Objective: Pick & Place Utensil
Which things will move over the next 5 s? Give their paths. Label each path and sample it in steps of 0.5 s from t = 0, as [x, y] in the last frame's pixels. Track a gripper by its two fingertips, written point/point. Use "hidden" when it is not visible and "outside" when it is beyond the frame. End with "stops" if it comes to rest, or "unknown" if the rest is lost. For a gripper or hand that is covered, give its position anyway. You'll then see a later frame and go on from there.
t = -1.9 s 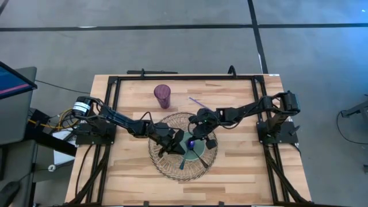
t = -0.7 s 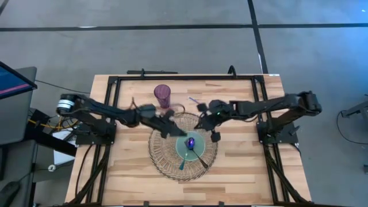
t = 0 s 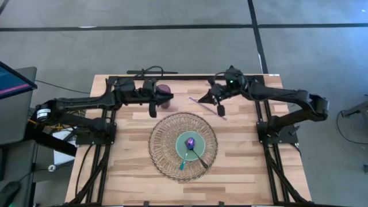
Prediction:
purple plastic cup: [163, 96] [163, 96] [163, 96] [163, 96] [164, 99] [165, 108] [160, 126] [162, 126] [164, 128] [165, 126] [165, 125]
robot's left gripper: [173, 95]/[173, 97] [172, 87]/[173, 88] [162, 95]/[163, 97] [164, 95]/[165, 101] [165, 99]/[165, 99] [164, 118]/[164, 119] [161, 126]/[161, 127] [165, 127]/[165, 128] [166, 128]/[166, 129] [167, 124]/[167, 125] [167, 126]/[168, 127]

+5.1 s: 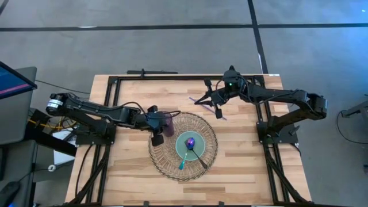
purple straw: [208, 109] [208, 109] [208, 109] [208, 109] [207, 108] [206, 107] [206, 106] [196, 98] [188, 96] [177, 104] [166, 115]
robot's left gripper: [168, 125]/[168, 127] [171, 124]/[171, 127] [170, 118]/[171, 120] [166, 107]/[166, 107] [167, 107]/[167, 107] [167, 106]/[167, 106] [167, 106]/[167, 106] [167, 106]/[167, 106] [159, 96]/[159, 96] [154, 98]/[154, 98] [154, 100]/[154, 100]
robot's right gripper: [194, 104]/[194, 104] [194, 104]/[194, 104] [194, 104]/[194, 104] [202, 100]/[202, 99] [203, 104]/[204, 101] [200, 106]/[201, 104] [200, 104]/[201, 104] [192, 97]/[192, 97] [188, 93]/[188, 93] [177, 104]/[177, 103] [162, 114]/[162, 114]

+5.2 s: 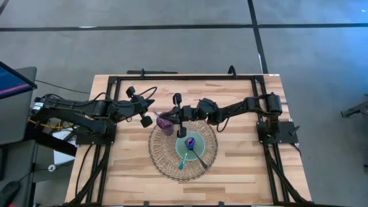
robot's left gripper: [154, 100]/[154, 100] [154, 100]/[154, 100] [154, 100]/[154, 100] [146, 103]/[146, 103] [134, 123]/[134, 123] [137, 127]/[137, 127] [141, 131]/[141, 131] stops
robot's right gripper: [160, 116]/[160, 116] [159, 117]/[159, 114] [164, 115]/[164, 111] [199, 98]/[199, 96] [218, 99]/[218, 98] [228, 102]/[228, 102] [234, 104]/[234, 104] stops

